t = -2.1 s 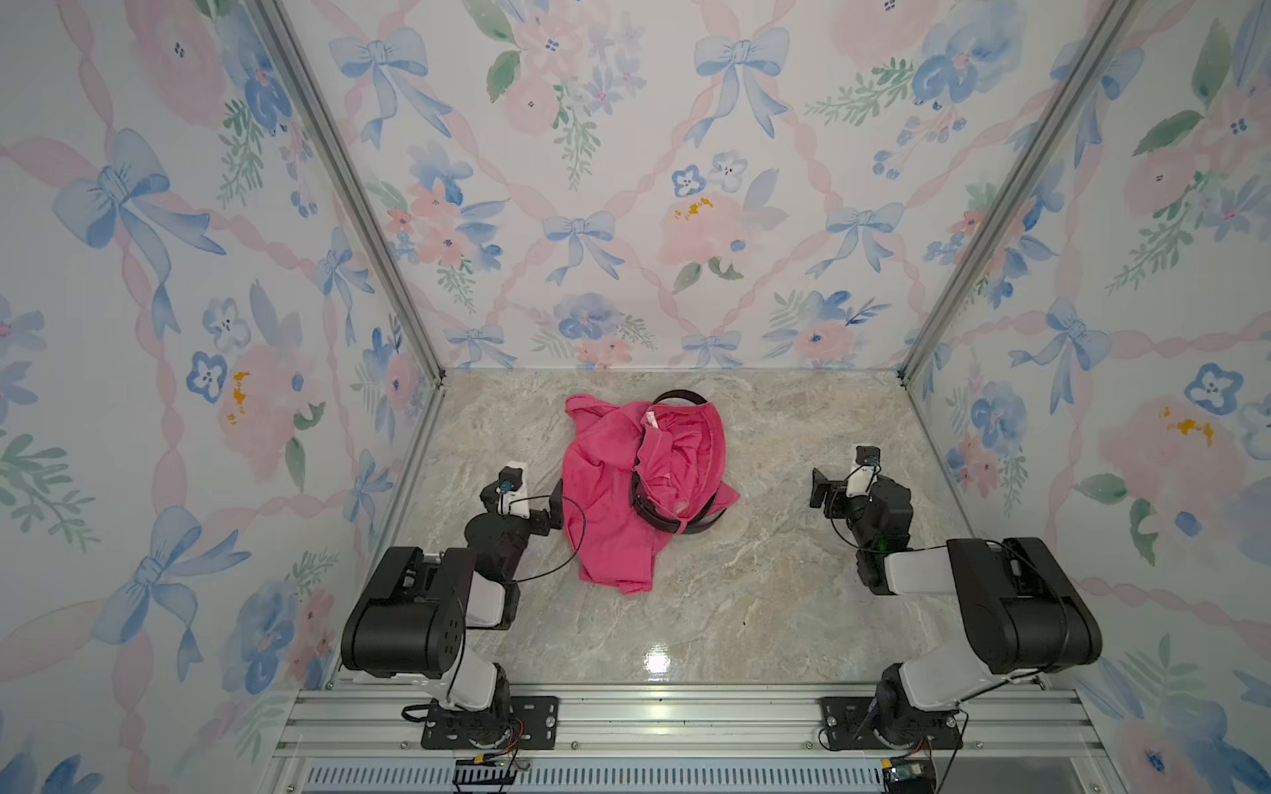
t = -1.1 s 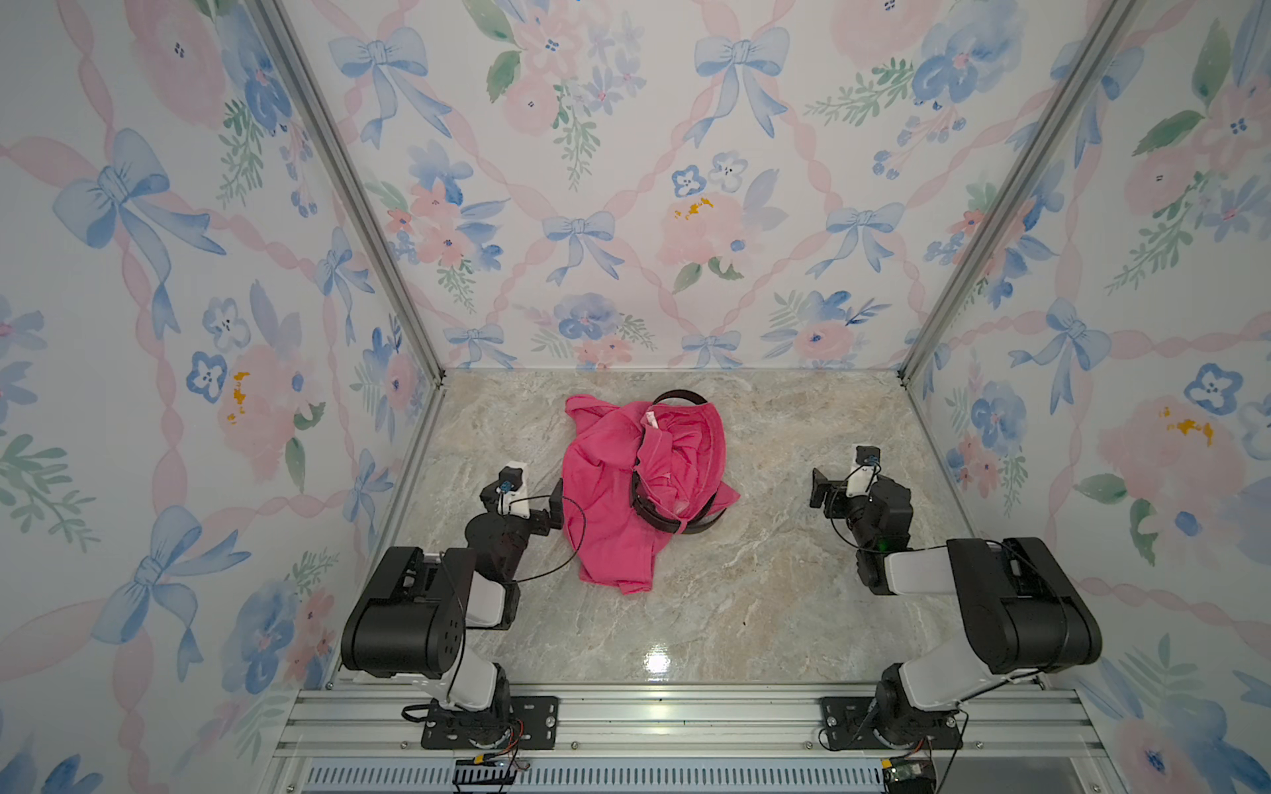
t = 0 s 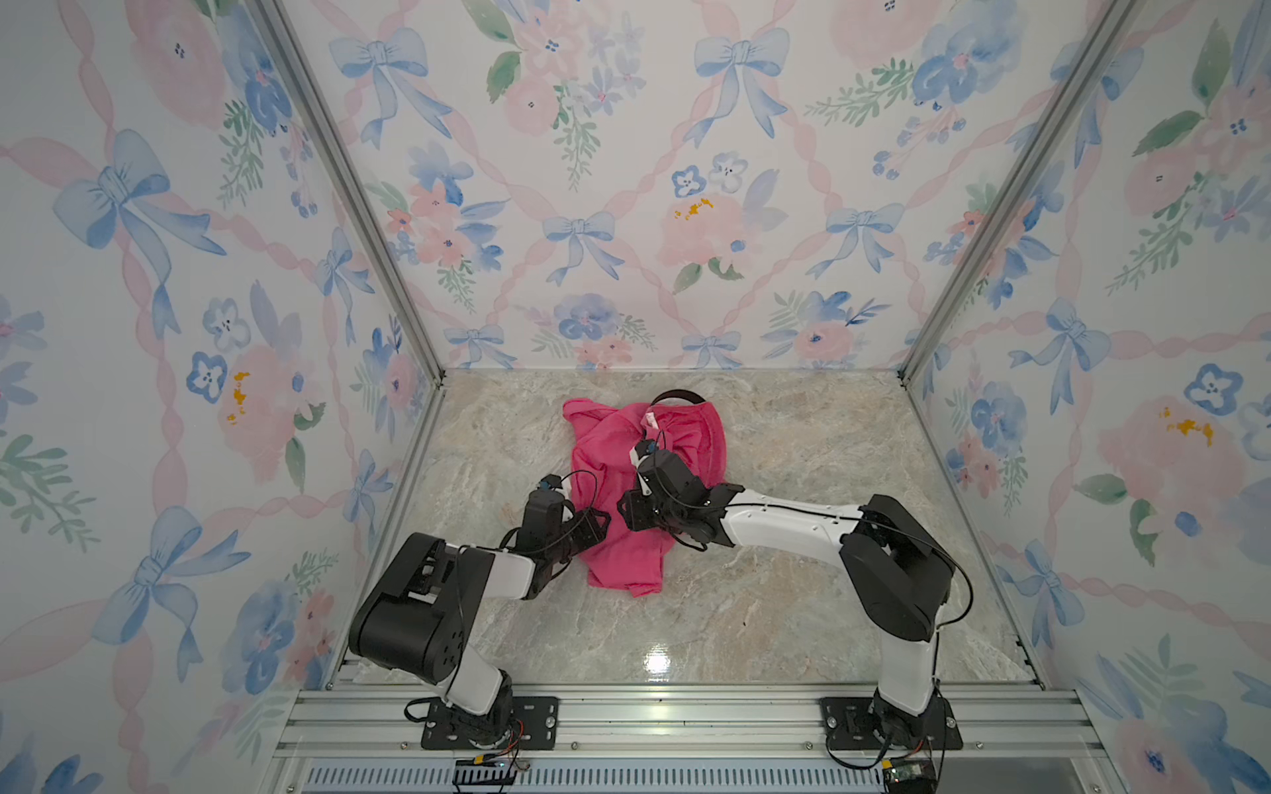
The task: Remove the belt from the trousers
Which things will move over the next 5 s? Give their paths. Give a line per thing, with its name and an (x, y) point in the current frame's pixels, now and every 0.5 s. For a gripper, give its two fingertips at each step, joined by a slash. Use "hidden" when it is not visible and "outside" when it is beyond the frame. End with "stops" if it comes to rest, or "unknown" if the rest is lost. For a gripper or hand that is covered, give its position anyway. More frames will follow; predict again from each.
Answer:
pink trousers: (639, 484) (643, 485) (646, 486) (654, 492) (665, 502) (702, 526) (704, 544) (691, 547) (675, 542) stops
black belt: (677, 470) (681, 465) (684, 461) (697, 453) (717, 443) (738, 457) (736, 457) (716, 437) (689, 407) stops
robot's left gripper: (595, 527)/(609, 520) (605, 558)/(619, 552) (632, 578)/(646, 573) (642, 579)/(657, 574) (625, 528)/(644, 527) (641, 427)/(681, 460) (694, 409)/(722, 453) (668, 391)/(671, 394) (655, 371)/(659, 373) (656, 387)/(660, 389) (630, 381)/(664, 391)
robot's right gripper: (618, 504)/(636, 500) (636, 502)/(658, 498) (651, 486)/(673, 480) (649, 497)/(673, 489) (670, 467)/(676, 465) (706, 450)/(709, 448) (699, 448)/(700, 447) (757, 394)/(779, 394) (710, 408)/(752, 382) (671, 391)/(690, 378) (677, 381)/(684, 377)

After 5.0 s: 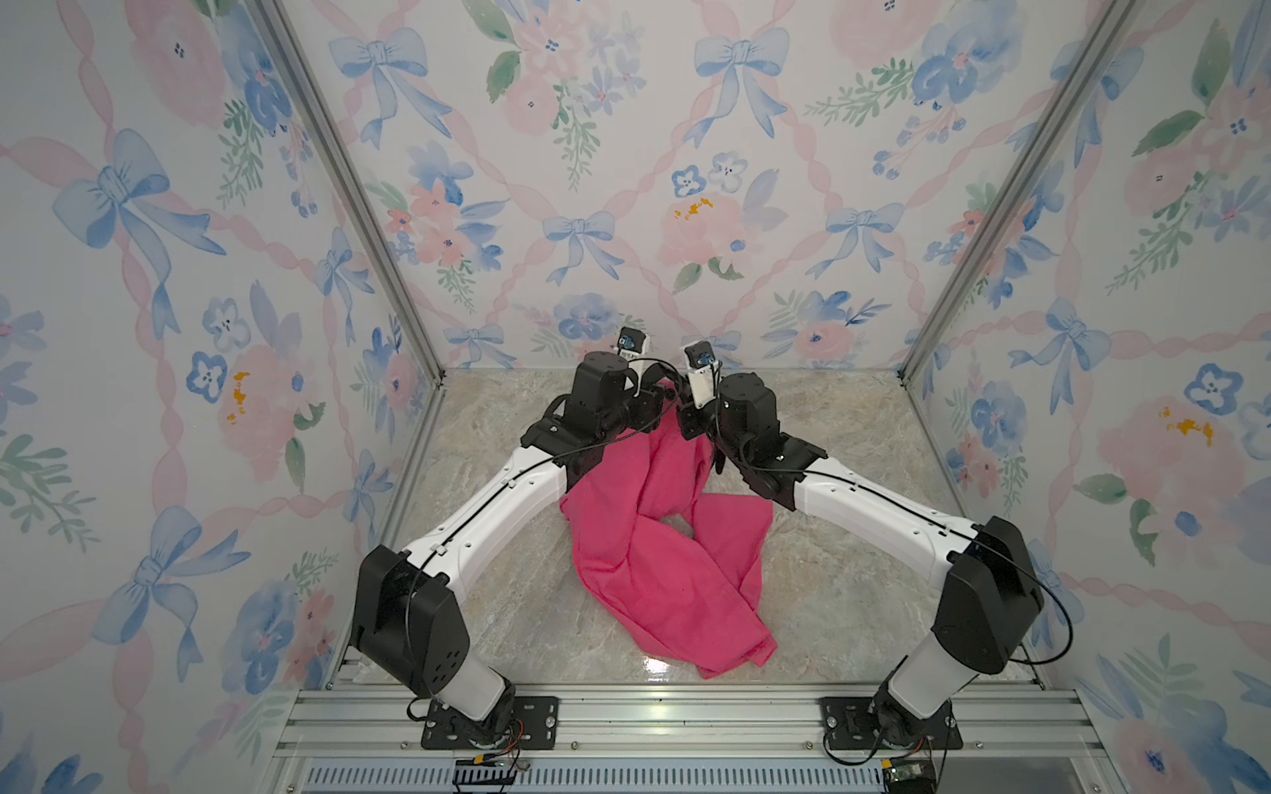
pink trousers: (669, 544) (674, 545) (686, 548) (684, 549) (687, 555) (686, 551) (676, 551) (663, 570) (657, 578) stops
black belt: (683, 407) (707, 385) (717, 388) (700, 397) (706, 416) (706, 405) (693, 392) (687, 428) (685, 441) stops
robot's left gripper: (630, 381)/(664, 391) (615, 452)/(645, 449) (644, 426)/(667, 430) (709, 472)/(713, 473) (665, 472)/(695, 481) (665, 381)/(696, 392) (666, 289)/(669, 290) (665, 408)/(667, 410) stops
robot's right gripper: (677, 381)/(684, 377) (756, 362)/(762, 364) (735, 371)/(741, 373) (711, 376)/(718, 377) (711, 397)/(718, 397) (720, 416)/(727, 414) (694, 348)/(702, 345) (679, 467)/(708, 453) (686, 439)/(713, 425) (677, 432)/(695, 421) (683, 428)/(685, 427)

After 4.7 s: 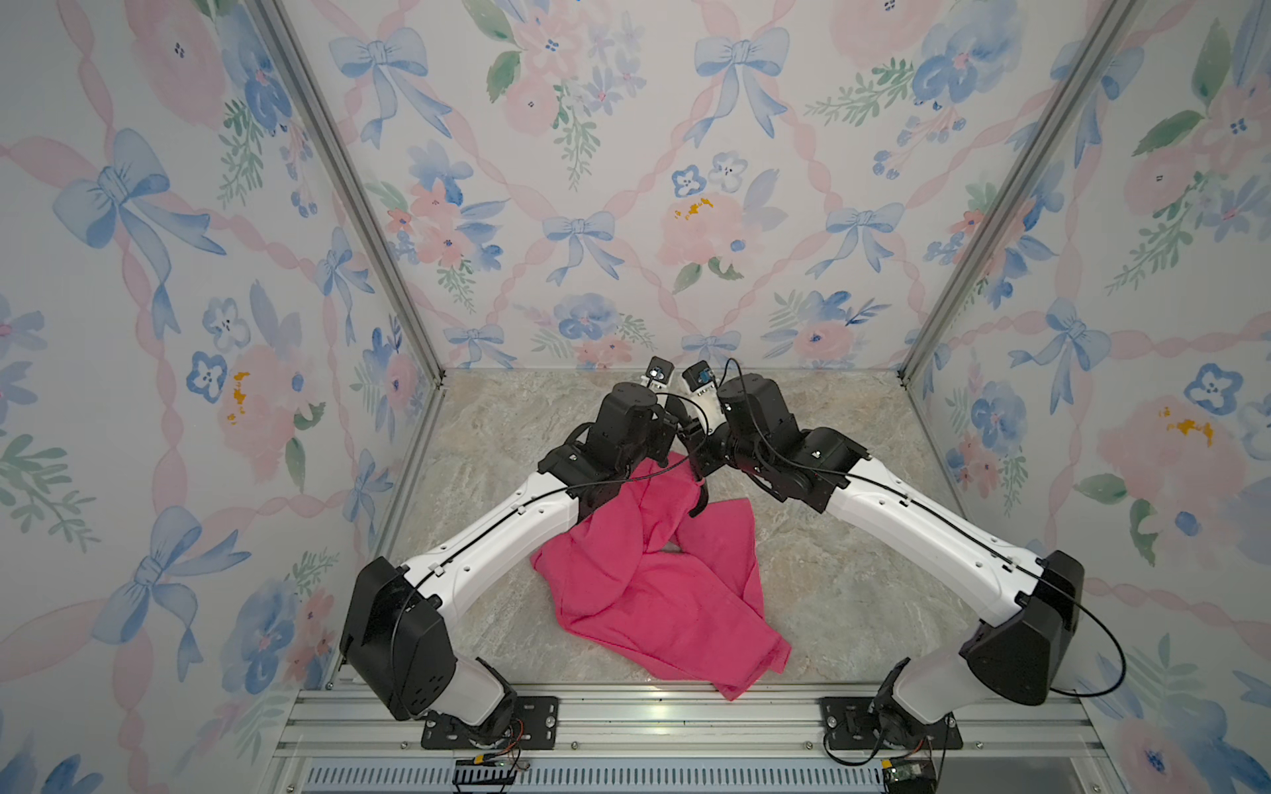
black belt: (685, 439) (679, 443) (669, 447) (666, 447) (668, 443) (669, 439) (667, 438) stops
robot's left gripper: (658, 408)/(661, 409) (660, 412)/(662, 414) (673, 418)/(675, 419) (670, 420)/(672, 421) (676, 420)/(678, 421) (689, 421)/(691, 422) (693, 418)/(695, 420) (696, 418)/(698, 419) (696, 419)/(698, 420) (694, 409)/(696, 410) (694, 408)/(696, 408)

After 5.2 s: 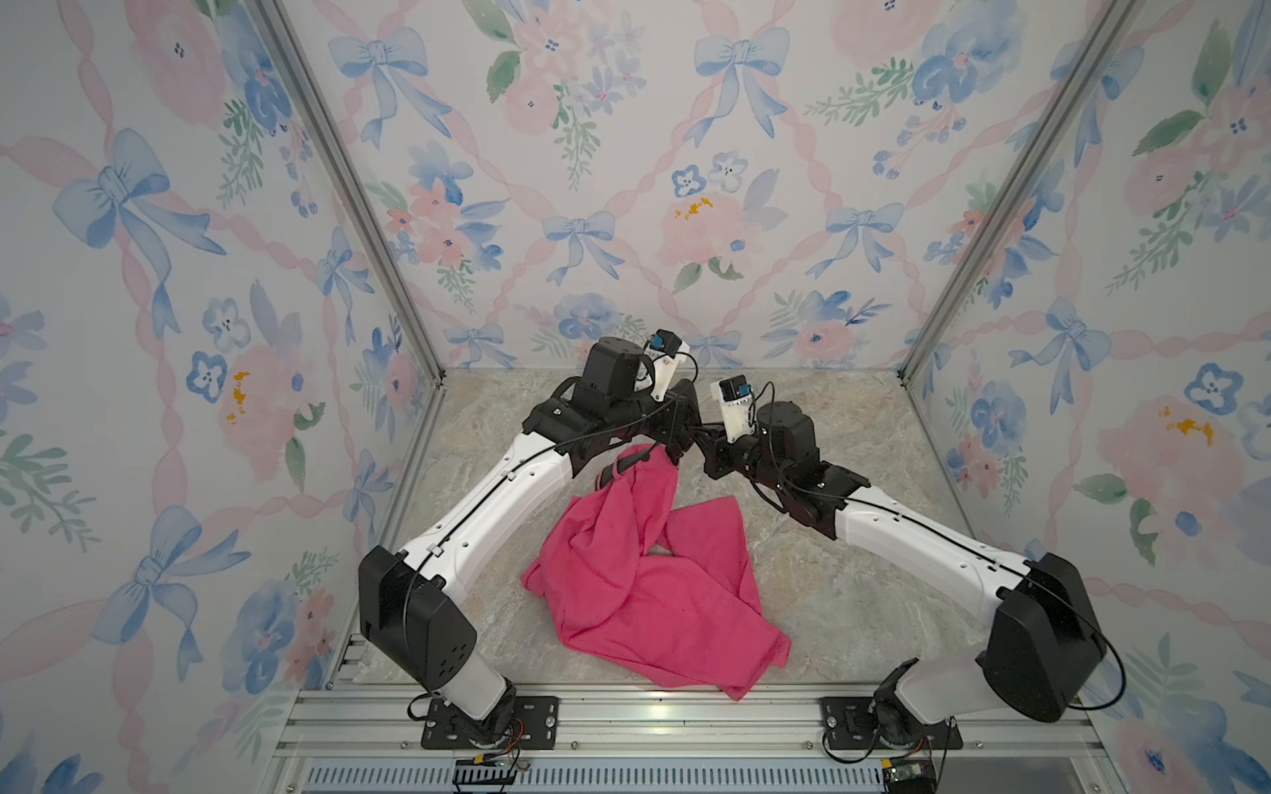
black belt: (659, 433) (659, 435) (657, 432) (657, 430) (655, 429) (660, 430) (686, 437) (701, 438) stops
robot's left gripper: (694, 407)/(696, 408) (696, 408)/(698, 409) (694, 403)/(696, 403) (694, 399)/(696, 400) (690, 396)/(692, 396) (690, 395)/(692, 395) (672, 436)/(674, 438) (675, 391)/(705, 429) (730, 405)/(745, 448) (729, 409)/(735, 427) (720, 412)/(721, 414)
robot's right gripper: (692, 434)/(694, 433) (693, 437)/(695, 436) (687, 436)/(691, 434) (688, 433)/(691, 432) (682, 434)/(687, 431) (682, 433)/(687, 432) (721, 431)/(726, 429) (751, 445)/(754, 444) (752, 451)/(754, 450) (743, 453)/(746, 452) (730, 437)/(756, 431)

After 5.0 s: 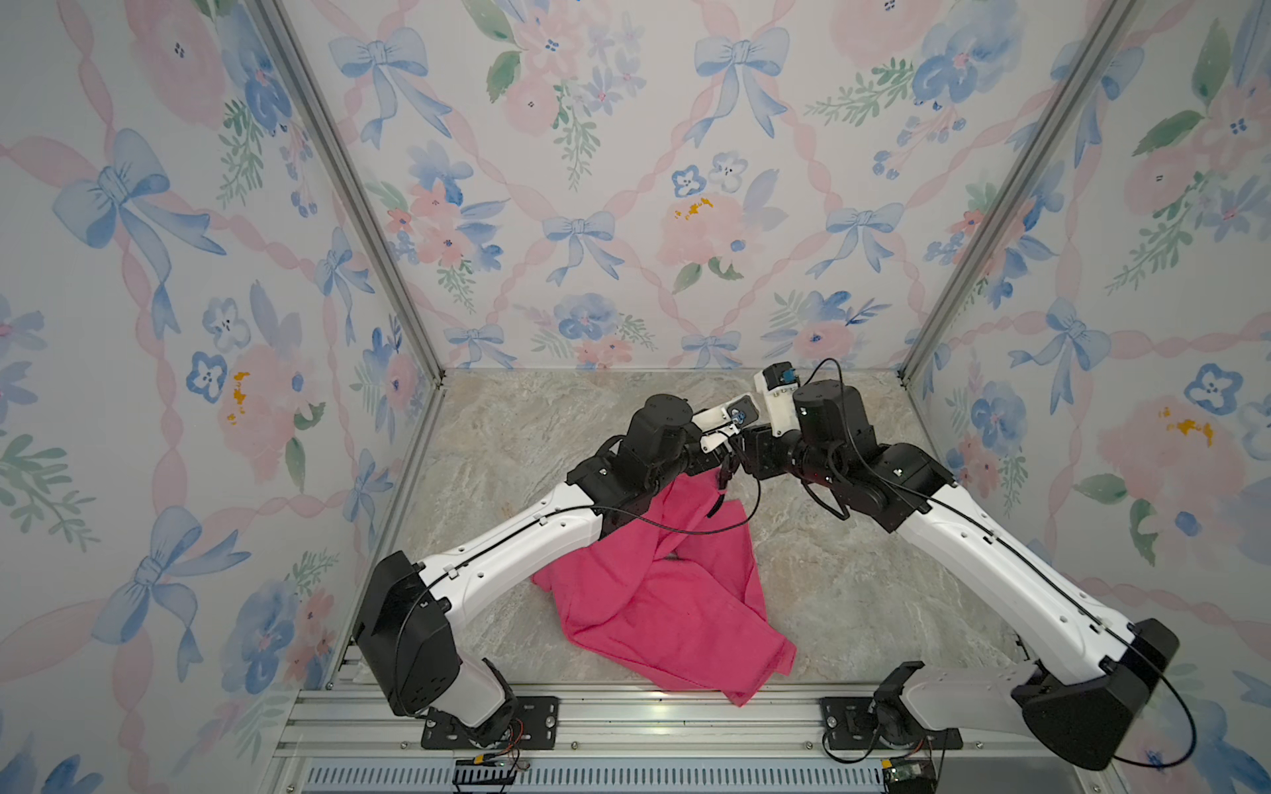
black belt: (703, 441) (703, 442) (696, 444) (689, 446) (686, 442) (684, 438) (681, 435) (675, 432) (670, 430) stops
robot's left gripper: (720, 412)/(721, 414) (716, 411)/(718, 413) (713, 412)/(715, 414) (710, 413)/(712, 415) (718, 406)/(719, 407) (717, 401)/(719, 403) (708, 400)/(709, 401) (700, 394)/(702, 394) (698, 391)/(700, 392) stops
robot's right gripper: (730, 437)/(756, 431) (729, 444)/(739, 442) (730, 442)/(733, 442) (721, 442)/(725, 441) (713, 438)/(720, 437) (712, 433)/(717, 433) (714, 433)/(717, 432) (712, 430)/(713, 430) (705, 432)/(710, 431) stops

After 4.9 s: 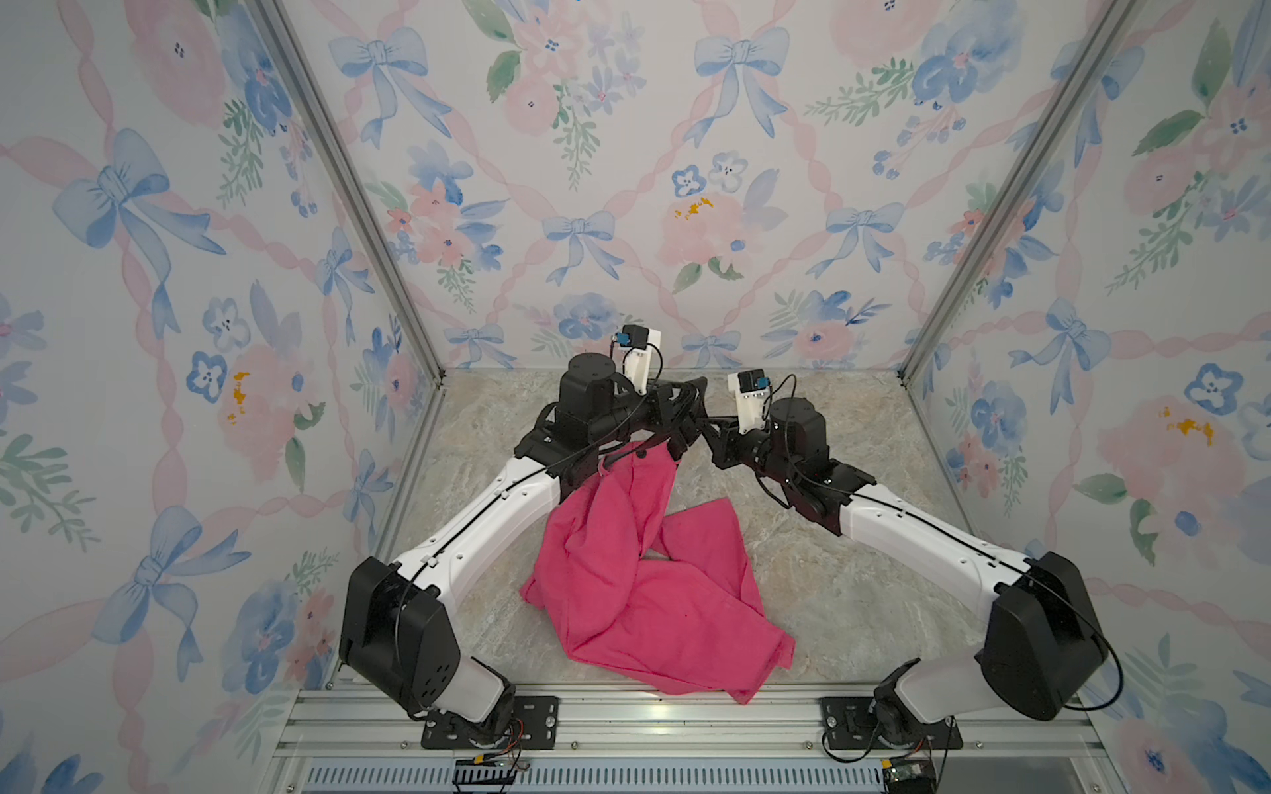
pink trousers: (651, 578) (651, 576) (651, 576) (650, 576) (649, 576) (649, 576) (649, 576) (649, 576) (676, 548) (692, 552) (677, 562)
black belt: (665, 427) (663, 426) (661, 425) (660, 425) (658, 423) (656, 423) (654, 423) (652, 424) (689, 340) (689, 375) (655, 373)
robot's left gripper: (693, 386)/(695, 386) (690, 383)/(692, 383) (688, 382)/(690, 382) (685, 382)/(687, 382) (684, 380)/(685, 379) (682, 382)/(683, 381) (680, 383)/(682, 382) (678, 385)/(680, 385) (672, 274)/(673, 275) (670, 328)/(672, 328) (640, 333)/(641, 333)
robot's right gripper: (699, 427)/(703, 426) (697, 426)/(700, 426) (693, 426)/(697, 425) (694, 428)/(695, 427) (690, 430)/(695, 428) (688, 431)/(691, 431) (685, 431)/(688, 431) (685, 437)/(686, 437) (722, 531)/(744, 526) (727, 448)/(767, 432) (668, 408)/(703, 391)

